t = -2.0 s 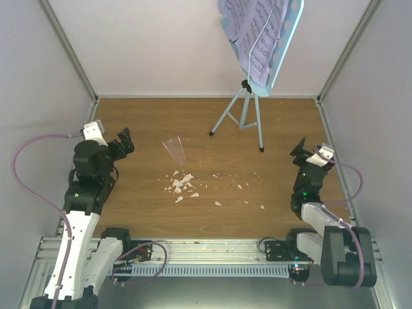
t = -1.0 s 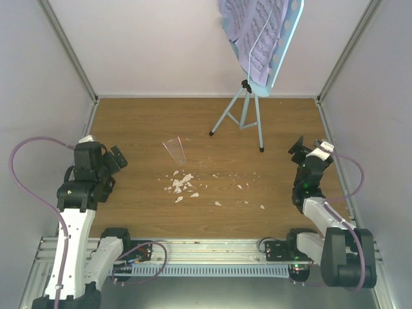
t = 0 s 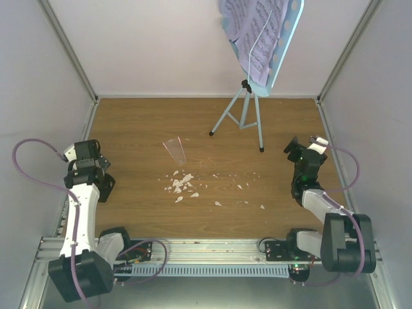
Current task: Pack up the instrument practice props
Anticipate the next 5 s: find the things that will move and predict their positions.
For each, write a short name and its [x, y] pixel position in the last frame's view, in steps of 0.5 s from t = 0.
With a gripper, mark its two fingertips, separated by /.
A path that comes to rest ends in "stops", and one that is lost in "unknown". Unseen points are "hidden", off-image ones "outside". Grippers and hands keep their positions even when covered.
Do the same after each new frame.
black metronome: [102, 185] [102, 185] [102, 176] [111, 170] [120, 165] [154, 169] [186, 175] [202, 179] stops
robot's left gripper: [74, 179]/[95, 161] [75, 174]/[92, 160] [83, 165]/[98, 156] [92, 158]/[102, 153] [107, 154]/[118, 151] [150, 156]/[160, 156] [180, 164]/[190, 166] [197, 168]/[211, 173] [199, 155]/[221, 166] [172, 151]/[190, 154] [174, 174]/[185, 172]
robot's right gripper: [295, 137]/[317, 148] [292, 138]/[313, 148] [289, 135]/[310, 145] [286, 136]/[307, 144] [282, 136]/[303, 143] [280, 135]/[302, 141] [279, 134]/[301, 138] [278, 134]/[300, 137] [276, 135]/[299, 137] [265, 143]/[283, 141] [246, 164]/[256, 162]

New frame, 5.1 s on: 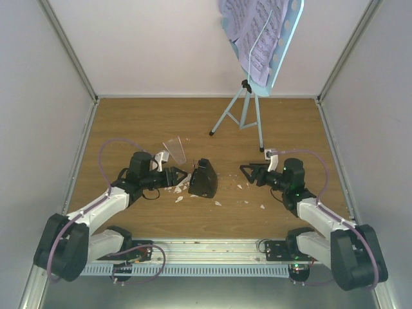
black metronome: [203, 180] [203, 180] [203, 180] [207, 184] [214, 190] [218, 196] [218, 196] [218, 196] [218, 194] [217, 190] [215, 190]
robot's left gripper: [177, 176]/[186, 174] [184, 180]/[190, 179] [187, 181]/[193, 180] [190, 180]/[194, 180] [200, 189]/[204, 189] [200, 193]/[206, 194] [187, 177]/[201, 177] [190, 175]/[204, 176] [190, 176]/[203, 177] [186, 172]/[199, 174] [178, 165]/[193, 168]
robot's right gripper: [240, 167]/[249, 166] [230, 173]/[237, 171] [230, 173]/[236, 172] [229, 174]/[233, 173] [227, 175]/[231, 174] [231, 168]/[239, 166] [240, 178]/[251, 179] [229, 208]/[242, 208] [227, 207]/[240, 206] [231, 186]/[245, 186] [227, 170]/[243, 170]

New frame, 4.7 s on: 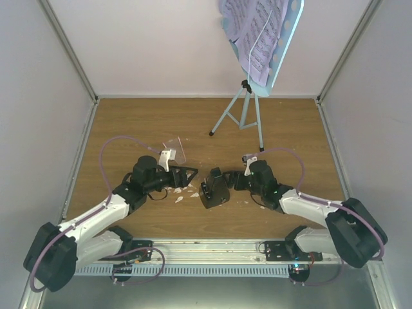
black metronome: [215, 190] [215, 189] [215, 189] [213, 188] [208, 183] [203, 179] [200, 176] stops
robot's left gripper: [183, 169]/[197, 170] [177, 165]/[193, 168] [180, 164]/[195, 167] [179, 165]/[194, 167] [180, 165]/[195, 168] [173, 164]/[189, 165] [167, 173]/[183, 172] [173, 174]/[186, 173] [179, 173]/[188, 175] [184, 176]/[190, 177] [187, 176]/[192, 177]
robot's right gripper: [223, 174]/[238, 174] [232, 175]/[248, 175] [232, 199]/[241, 199] [231, 201]/[236, 201] [226, 197]/[230, 198] [212, 183]/[216, 183] [214, 177]/[221, 176] [213, 180]/[223, 175] [207, 181]/[220, 170] [203, 178]/[216, 167] [203, 177]/[213, 167]

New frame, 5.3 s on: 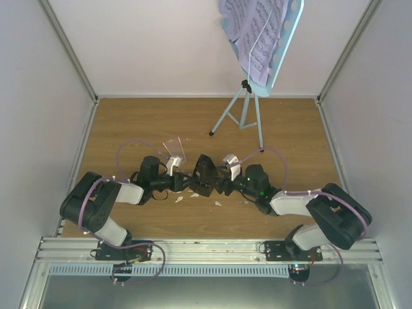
black metronome: [204, 176] [213, 185] stops
robot's left gripper: [191, 179]/[196, 181] [202, 192]/[207, 195] [189, 175]/[205, 182] [195, 130]/[212, 139] [190, 132]/[208, 143] stops
robot's right gripper: [207, 178]/[216, 168] [216, 189]/[225, 180] [221, 190]/[235, 175] [219, 181]/[230, 159] [211, 183]/[218, 159] [209, 183]/[217, 160] [210, 181]/[218, 163] [213, 181]/[219, 165] stops

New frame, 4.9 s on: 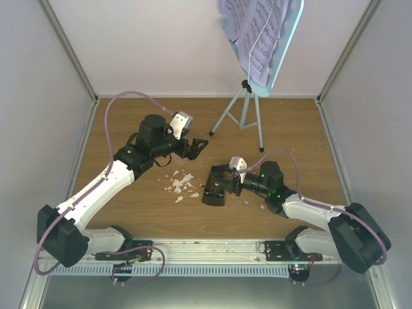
robot's left gripper: [189, 131]/[208, 143] [189, 131]/[208, 143] [189, 131]/[208, 143] [181, 128]/[201, 140] [197, 168]/[216, 182] [201, 173]/[221, 187] [205, 175]/[221, 186] [207, 176]/[218, 184] [204, 173]/[222, 186] [174, 143]/[194, 148] [157, 148]/[171, 144]
robot's right gripper: [214, 179]/[219, 167] [213, 179]/[218, 167] [212, 179]/[218, 164] [216, 178]/[228, 157] [263, 147]/[286, 150] [271, 152]/[292, 159] [269, 153]/[290, 161] [268, 155]/[289, 162] [268, 155]/[289, 162] [269, 155]/[291, 161] [269, 159]/[291, 165]

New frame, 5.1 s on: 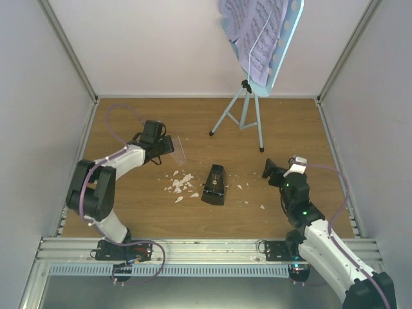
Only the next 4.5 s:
clear plastic metronome cover: [176, 151] [175, 151] [175, 152] [173, 154] [174, 160] [177, 170] [180, 183] [182, 187] stops
robot's left gripper: [160, 147]/[172, 143] [162, 151]/[171, 149] [163, 150]/[169, 148] [166, 150]/[167, 150] [166, 153]/[166, 153] [173, 164]/[174, 164] [178, 181]/[179, 181] [180, 189]/[180, 188] stops
robot's right gripper: [268, 160]/[290, 166] [266, 160]/[288, 165] [265, 161]/[286, 166] [264, 161]/[286, 166] [261, 161]/[283, 164] [244, 164]/[262, 150] [207, 184]/[221, 158] [181, 200]/[193, 173] [171, 202]/[179, 179] [171, 196]/[178, 180]

